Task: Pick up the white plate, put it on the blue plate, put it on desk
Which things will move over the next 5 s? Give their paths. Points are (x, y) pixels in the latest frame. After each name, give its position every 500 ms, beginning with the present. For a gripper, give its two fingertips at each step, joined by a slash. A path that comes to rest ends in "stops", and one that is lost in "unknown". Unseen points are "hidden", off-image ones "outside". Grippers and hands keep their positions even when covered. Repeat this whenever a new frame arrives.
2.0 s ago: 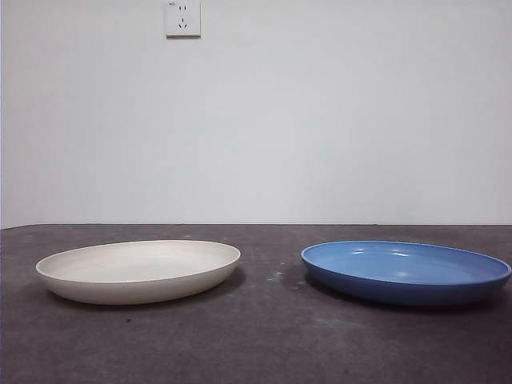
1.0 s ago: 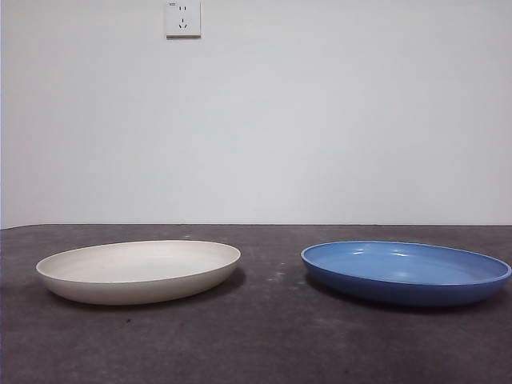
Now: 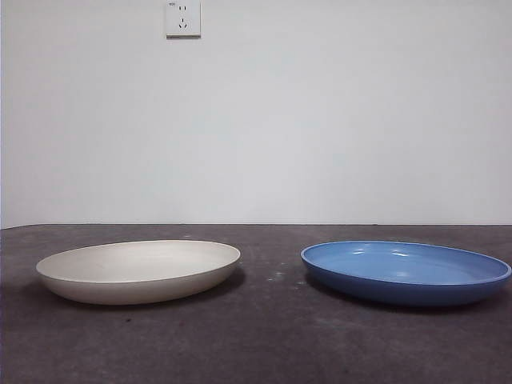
white plate: (138, 271) (138, 271) (138, 271) (138, 271) (138, 271) (138, 271) (138, 271) (138, 271) (141, 272) (143, 266) (172, 212)
left gripper: outside outside (3, 93)/(53, 52) (24, 151)/(90, 122) (37, 207)/(104, 192) (40, 255)/(105, 243) (36, 264)/(96, 257) (47, 263)/(76, 263) (57, 263)/(64, 265) (62, 245)/(68, 247) (90, 189)/(96, 190)

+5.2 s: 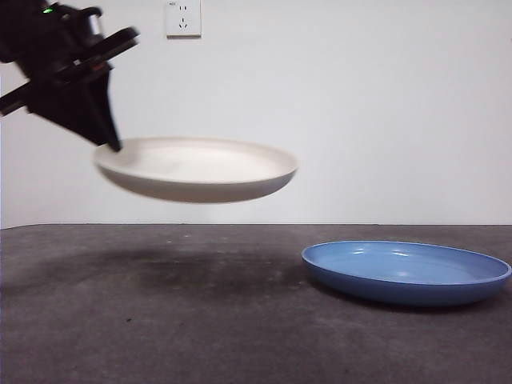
white plate: (196, 169) (292, 151) (365, 195) (399, 240) (406, 261) stops
left gripper: (112, 150)/(118, 150) (202, 142)/(208, 143) (269, 181)/(275, 181) (300, 219)/(308, 219) (298, 227)/(321, 222) (247, 140)/(290, 121) (143, 33)/(178, 0) (78, 47)/(111, 0) (76, 42)/(110, 0) stops

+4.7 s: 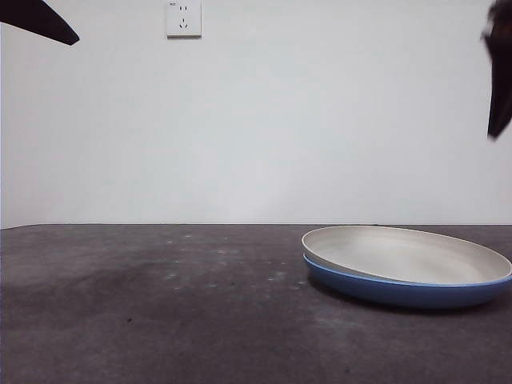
white plate: (406, 262) (406, 262) (406, 262) (404, 260) (400, 251) (374, 202) (317, 175) (273, 214) (259, 252) (259, 256) (259, 256)
blue plate: (408, 274) (408, 274) (408, 274) (406, 273) (403, 264) (376, 213) (318, 184) (275, 225) (261, 263) stops
right gripper: (492, 138)/(510, 152) (462, 218)/(510, 230) (459, 257)/(505, 265) (480, 268)/(492, 271) (476, 247)/(487, 249) (449, 201)/(459, 203) (392, 178)/(403, 180) (349, 214)/(361, 216) (334, 250)/(351, 255) (325, 254)/(357, 267) (326, 202)/(365, 218)

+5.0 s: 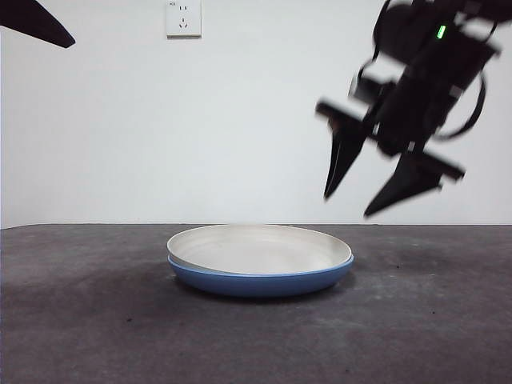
left gripper: (72, 44)/(106, 0) (71, 45)/(106, 0) (71, 45)/(106, 0) (71, 45)/(106, 0) (76, 35)/(101, 0) (85, 19)/(94, 7) (87, 16)/(93, 8) (79, 2)/(84, 1) outside outside outside
right gripper: (326, 199)/(366, 216) (348, 84)/(388, 106) (398, 22)/(433, 60) (414, 0)/(446, 39) (424, 3)/(447, 33) (434, 13)/(442, 22) stops

